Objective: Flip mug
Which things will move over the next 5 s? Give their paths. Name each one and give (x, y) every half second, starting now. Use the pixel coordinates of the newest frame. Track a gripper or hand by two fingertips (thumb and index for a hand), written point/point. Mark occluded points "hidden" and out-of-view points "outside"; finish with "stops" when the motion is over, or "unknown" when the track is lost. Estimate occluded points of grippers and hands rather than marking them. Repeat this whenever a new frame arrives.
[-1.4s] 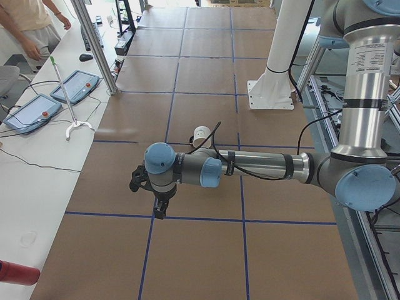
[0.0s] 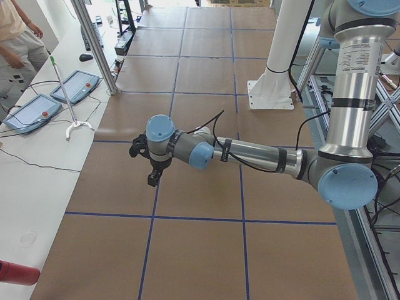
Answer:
white mug with black handle: (201, 137) (201, 137) (201, 137) (201, 137) (201, 132) (200, 127) (198, 120) (192, 106) (189, 99) (188, 92) (193, 91)
robot gripper: (151, 186)/(154, 182) (168, 168)/(170, 164) (184, 150)/(186, 145) (200, 133)/(202, 127) (200, 130)/(203, 124) (201, 126)/(205, 120) (199, 120)/(203, 113) (191, 107)/(194, 99) (188, 97)/(191, 91) (187, 88)/(188, 84) (190, 86)/(192, 83)
human hand on the left: (24, 63)/(21, 68) (36, 54)/(36, 59) (48, 45)/(50, 50) (60, 36)/(64, 41) (60, 35)/(64, 40) (60, 35)/(64, 40) (60, 35)/(64, 40) (60, 35)/(64, 40) (54, 44)/(56, 49) (49, 52)/(49, 57) (49, 52)/(50, 58)
human hand on the right: (37, 34)/(41, 38) outside outside outside outside outside outside (47, 17)/(51, 21) (44, 26)/(47, 29) (42, 33)/(44, 37) (46, 34)/(49, 38)

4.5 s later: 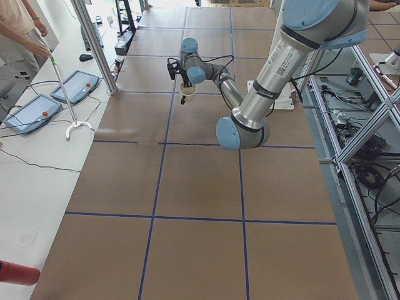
white mug with black handle: (188, 92) (192, 91) (197, 90) (202, 89) stops
robot gripper: (186, 88)/(188, 84) (190, 86)/(192, 83) (194, 85)/(196, 82) (197, 84)/(199, 82) (175, 109)/(177, 106) (152, 134)/(155, 130) (152, 164)/(154, 160) (155, 196)/(157, 192) (157, 223)/(160, 218) stops
human hand on the left: (49, 52)/(49, 57) (49, 52)/(50, 58) (50, 52)/(50, 58) (51, 52)/(50, 59) (54, 50)/(55, 56) (58, 48)/(61, 53) (58, 47)/(61, 53) (58, 46)/(60, 52) (57, 45)/(59, 51) (53, 43)/(53, 49) (51, 44)/(50, 51)
human hand on the right: (41, 33)/(44, 37) (45, 34)/(49, 38) (49, 34)/(53, 39) (53, 34)/(58, 39) (57, 34)/(62, 38) (61, 34)/(66, 38) (62, 34)/(67, 37) (63, 33)/(67, 37) (63, 32)/(67, 36) (61, 32)/(66, 37) (57, 32)/(63, 37)

